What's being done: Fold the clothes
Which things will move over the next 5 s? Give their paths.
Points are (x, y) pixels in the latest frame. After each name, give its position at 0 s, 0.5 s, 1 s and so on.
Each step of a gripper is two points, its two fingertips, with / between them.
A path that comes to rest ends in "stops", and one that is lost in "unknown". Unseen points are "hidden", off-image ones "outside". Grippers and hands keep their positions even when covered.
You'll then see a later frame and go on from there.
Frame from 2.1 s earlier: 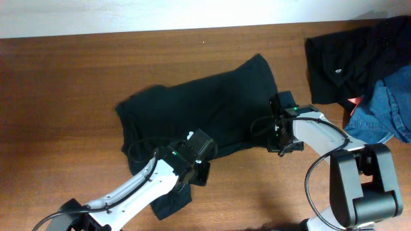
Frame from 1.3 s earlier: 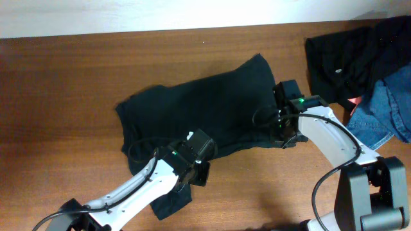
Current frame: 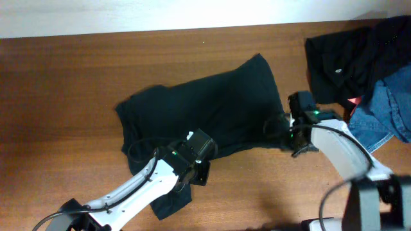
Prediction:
robot's left gripper: (196, 172)/(196, 172) (196, 172)/(196, 172) (196, 172)/(196, 172) (196, 172)/(196, 172) (189, 177)/(189, 177) (175, 179)/(175, 179) (176, 195)/(176, 195) (182, 200)/(182, 200) (165, 115)/(165, 115) (132, 94)/(132, 94) (138, 108)/(138, 108)
robot's right gripper: (292, 145)/(292, 145) (277, 135)/(277, 135) (271, 141)/(271, 141) (277, 153)/(277, 153) (279, 155)/(279, 155) (279, 155)/(279, 155) (279, 154)/(279, 154) (281, 157)/(281, 157) (286, 100)/(287, 100) (267, 60)/(267, 60) (253, 78)/(253, 78)

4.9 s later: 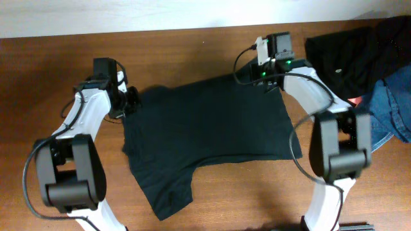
dark green t-shirt: (204, 128) (204, 128) (203, 126) (200, 124) (199, 122) stops
robot's left gripper: (136, 106)/(136, 106) (137, 109)/(137, 109) (136, 101)/(136, 101) (134, 93)/(134, 93) (130, 79)/(130, 79) (128, 66)/(128, 66) (138, 92)/(140, 91) (162, 101)/(165, 101) (157, 103)/(174, 106) (125, 62)/(163, 60) (118, 33)/(151, 32)
robot's right gripper: (255, 72)/(255, 72) (252, 79)/(252, 79) (252, 75)/(252, 75) (253, 76)/(253, 76) (255, 75)/(255, 75) (249, 72)/(260, 71) (261, 87)/(281, 85) (279, 110)/(305, 112) (272, 117)/(302, 119) stops

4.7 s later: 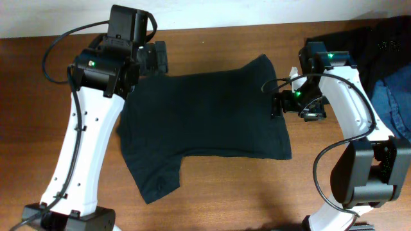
robot's left gripper: (118, 58)/(157, 55) (116, 37)/(145, 36) (115, 73)/(139, 73) (119, 77)/(136, 79) (121, 82)/(140, 84) (124, 83)/(138, 85) (129, 83)/(134, 84) (130, 77)/(130, 77) (131, 80)/(131, 80) (149, 78)/(149, 78) (162, 97)/(162, 97)

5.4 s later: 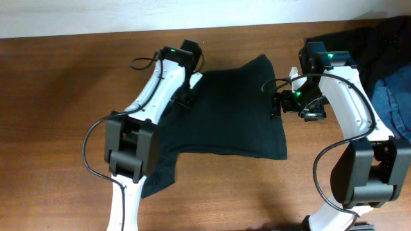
dark green t-shirt: (206, 120) (206, 120) (208, 120) (208, 120) (208, 120) (207, 119) (201, 115) (196, 112) (192, 111) stops
robot's left gripper: (178, 104)/(182, 106) (171, 102)/(189, 108) (137, 101)/(156, 94) (139, 113)/(154, 104) (145, 104)/(145, 104) (140, 89)/(140, 89) (132, 56)/(132, 56) (131, 35)/(131, 35) (138, 24)/(138, 24) (135, 41)/(144, 44) (124, 38)/(142, 41)

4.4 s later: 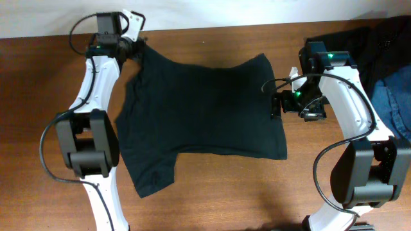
robot's left gripper: (137, 40)/(140, 40) (122, 35)/(145, 41) (133, 57)/(133, 57) (129, 71)/(129, 71) (132, 73)/(132, 73) (137, 77)/(137, 77) (130, 77)/(130, 77) (119, 79)/(119, 79) (105, 72)/(123, 70) (128, 81)/(153, 73) (128, 81)/(154, 73)

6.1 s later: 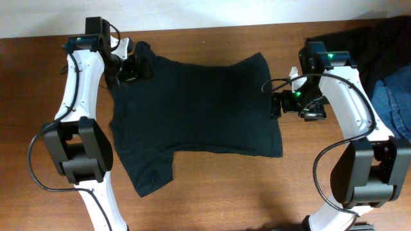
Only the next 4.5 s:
robot's left gripper: (128, 81)/(154, 73) (128, 80)/(154, 73) (128, 80)/(154, 73) (127, 92)/(152, 83) (115, 96)/(150, 90) (135, 154)/(169, 149) (124, 176)/(154, 159) (134, 192)/(162, 175) (132, 191)/(160, 173) (125, 189)/(153, 172)
robot's right gripper: (272, 117)/(302, 119) (272, 117)/(302, 119) (272, 117)/(302, 119) (272, 117)/(302, 119) (272, 117)/(302, 119) (272, 117)/(302, 119) (272, 117)/(302, 119) (271, 121)/(300, 124) (258, 141)/(285, 140) (263, 147)/(285, 148)

